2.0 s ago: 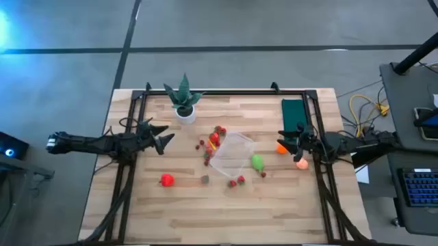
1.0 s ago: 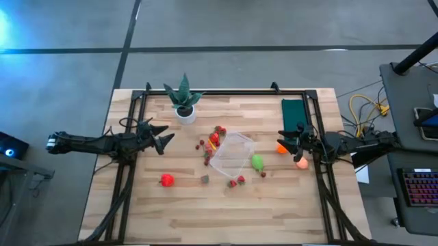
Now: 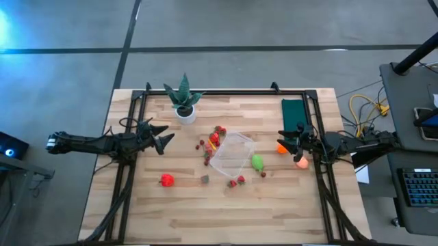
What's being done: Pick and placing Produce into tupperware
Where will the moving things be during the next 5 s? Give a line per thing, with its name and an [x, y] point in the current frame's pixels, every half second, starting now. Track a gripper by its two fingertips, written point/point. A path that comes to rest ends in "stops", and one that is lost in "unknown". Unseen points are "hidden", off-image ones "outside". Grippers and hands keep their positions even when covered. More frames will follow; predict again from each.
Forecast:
robot's right gripper: [277, 140]/[278, 132] [278, 140]/[278, 132] [287, 121]/[285, 121] [310, 98]/[305, 96] [306, 81]/[304, 80] [295, 108]/[304, 108] [296, 141]/[306, 137] [307, 157]/[316, 151] [296, 155]/[304, 150] [293, 152]/[302, 149] [300, 163]/[311, 162]

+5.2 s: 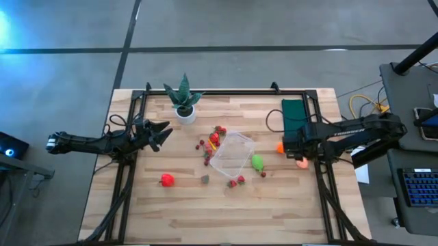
peach: [302, 163] [302, 163] [302, 163] [302, 163] [302, 163] [302, 163] [301, 163] [301, 163] hidden hidden [228, 163]
robot's right gripper: [304, 161]/[315, 161] [302, 153]/[313, 155] [301, 161]/[315, 164] [294, 158]/[307, 163] [297, 162]/[309, 167] [296, 161]/[307, 165] [297, 160]/[307, 164] [293, 160]/[303, 163] [249, 150]/[258, 149] [234, 147]/[244, 143] [244, 144]/[256, 139]

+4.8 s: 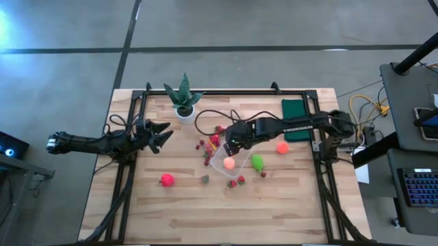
robot's left gripper: [171, 125]/[174, 132] [171, 125]/[174, 132] [171, 124]/[174, 131] [167, 117]/[168, 121] [167, 153]/[169, 163] [167, 166]/[168, 179] [167, 176]/[169, 189] [168, 176]/[170, 189] [167, 175]/[169, 188] [167, 175]/[169, 187] [170, 172]/[172, 183]
robot's right gripper: [234, 147]/[246, 142] [264, 140]/[277, 137] [274, 143]/[287, 143] [271, 141]/[284, 140] [271, 141]/[283, 139] [271, 140]/[284, 138] [271, 139]/[283, 136] stops

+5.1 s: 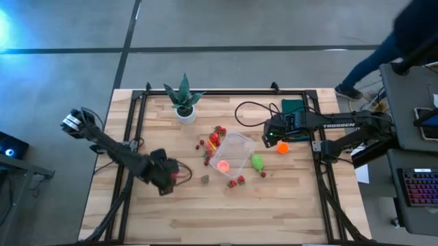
red apple: [171, 175] [198, 166] [225, 157] [232, 160] [234, 164] stops
orange: [282, 148] [282, 148] [282, 148] [282, 148] [282, 148] [282, 148] [282, 148] [281, 147] [277, 141] [255, 134] [242, 144]
robot's left gripper: [172, 166]/[174, 178] [207, 145]/[209, 156] [232, 151]/[231, 162] [228, 152]/[229, 164] [211, 141]/[213, 154] [195, 139]/[197, 152] [189, 139]/[191, 151] stops
robot's right gripper: [271, 138]/[283, 134] [275, 132]/[288, 128] [288, 125]/[301, 122] [292, 132]/[304, 129] [289, 140]/[301, 135] [279, 149]/[290, 145] [276, 151]/[288, 148] [276, 151]/[286, 148] [269, 146]/[279, 143] [243, 145]/[250, 140] [243, 150]/[251, 141]

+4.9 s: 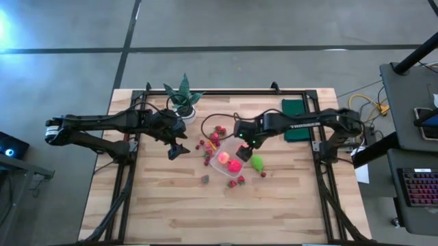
dark red cherry: [197, 147] [197, 147] [197, 147] [197, 147] [197, 147] [197, 147] hidden hidden [215, 150] [223, 152] [230, 154]
robot's left gripper: [187, 138]/[190, 150] [187, 138]/[190, 150] [191, 145]/[190, 158] [195, 144]/[196, 154] [197, 145]/[198, 153] [199, 146]/[200, 152] [199, 147]/[200, 150] [204, 140]/[204, 143] [223, 157]/[223, 159] [235, 150]/[235, 156] [218, 151]/[220, 158]
robot's right gripper: [243, 153]/[250, 144] [261, 146]/[270, 137] [275, 157]/[285, 151] [275, 160]/[285, 154] [275, 159]/[285, 153] [274, 159]/[284, 153] [273, 158]/[283, 153] [273, 158]/[283, 153] [271, 156]/[282, 151] [281, 150]/[291, 143] [275, 161]/[282, 153]

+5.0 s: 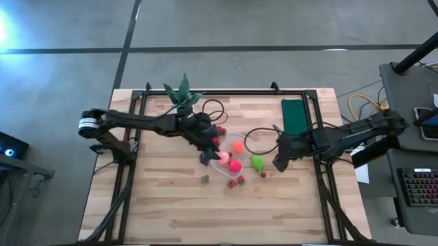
robot's left gripper: [218, 151]/[220, 158] [193, 154]/[195, 161] [186, 153]/[188, 160] [185, 155]/[187, 162] [185, 156]/[187, 164] [186, 159]/[188, 166] [186, 162]/[187, 169] [193, 157]/[195, 163] [195, 153]/[197, 159] stops
robot's right gripper: [275, 161]/[282, 153] [269, 178]/[276, 169] [268, 181]/[273, 170] [262, 179]/[267, 169] [261, 180]/[267, 171] [259, 178]/[268, 173] stops

